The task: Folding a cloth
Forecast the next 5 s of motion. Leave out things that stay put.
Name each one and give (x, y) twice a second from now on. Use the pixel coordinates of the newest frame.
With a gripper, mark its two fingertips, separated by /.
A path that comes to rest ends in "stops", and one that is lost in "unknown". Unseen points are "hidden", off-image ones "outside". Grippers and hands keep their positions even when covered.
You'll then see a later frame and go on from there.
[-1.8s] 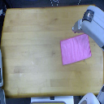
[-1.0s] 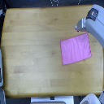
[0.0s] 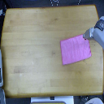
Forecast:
robot gripper: (85, 39)/(95, 40) (85, 42)/(94, 42) (84, 42)/(93, 43) (84, 43)/(92, 43) (84, 43)/(91, 43) (84, 43)/(91, 44) (84, 43)/(90, 43) (84, 42)/(88, 43) (84, 42)/(87, 42) stops

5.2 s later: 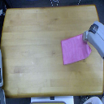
pink cloth: (76, 49) (71, 49) (68, 51) (67, 52) (66, 52) (66, 52) (65, 52) stops
robot gripper: (85, 42)/(86, 42) (77, 38)/(78, 38) (68, 41)/(69, 41) (65, 47)/(66, 48) (63, 50)/(64, 50) (62, 49)/(63, 49) (61, 48)/(62, 48) (60, 46)/(64, 47) (59, 46)/(66, 47) (60, 41)/(68, 41) (61, 35)/(70, 36)

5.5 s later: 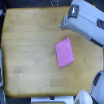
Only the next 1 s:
robot gripper: (63, 30)/(71, 31) (71, 21)/(81, 22) (78, 13)/(89, 14)

